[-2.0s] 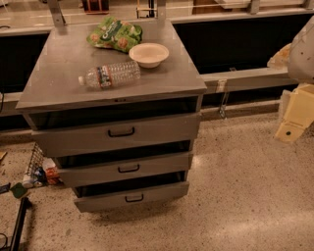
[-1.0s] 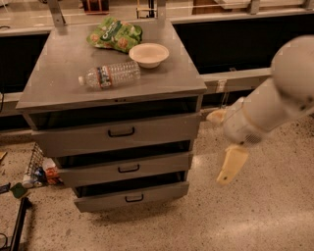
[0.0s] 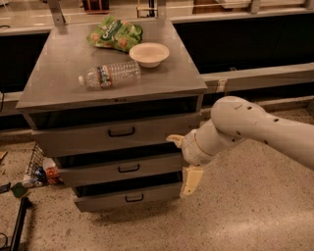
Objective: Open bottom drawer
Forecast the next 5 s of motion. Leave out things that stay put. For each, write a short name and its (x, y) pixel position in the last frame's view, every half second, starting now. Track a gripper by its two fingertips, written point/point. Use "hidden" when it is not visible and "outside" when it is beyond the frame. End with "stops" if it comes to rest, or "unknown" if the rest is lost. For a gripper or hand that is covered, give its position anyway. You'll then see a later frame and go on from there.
robot gripper: (167, 139)/(183, 197) (166, 154)/(180, 207) (160, 163)/(170, 211) (160, 168)/(170, 214) (160, 173)/(170, 217) (159, 177)/(168, 218) (158, 179)/(166, 218) (159, 180)/(165, 215) (160, 180)/(164, 212) (160, 182)/(162, 207) (160, 188)/(160, 201)

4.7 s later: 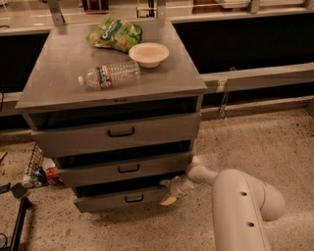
grey drawer with black handle: (132, 192) (132, 195) (132, 200) (133, 203) stops
robot gripper: (160, 183)/(160, 204) (160, 190)/(160, 200) (159, 198)/(160, 205) (158, 202)/(160, 212) (156, 198)/(158, 216) (153, 194)/(157, 220) (154, 191)/(157, 216) (156, 191)/(158, 207) (158, 196)/(159, 198) (157, 196)/(157, 198) (154, 200)/(155, 203)

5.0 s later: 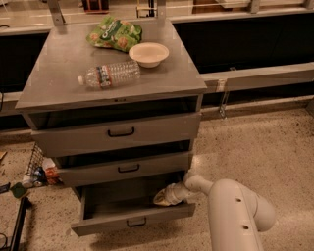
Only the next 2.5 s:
grey drawer with black handle: (133, 204) (133, 206) (133, 209) (134, 211) (134, 214) (134, 214)
robot gripper: (154, 200)/(155, 203) (153, 204)/(155, 207) (152, 210)/(153, 212) (150, 216)/(152, 219) (149, 222)/(150, 225) (150, 219)/(152, 222)

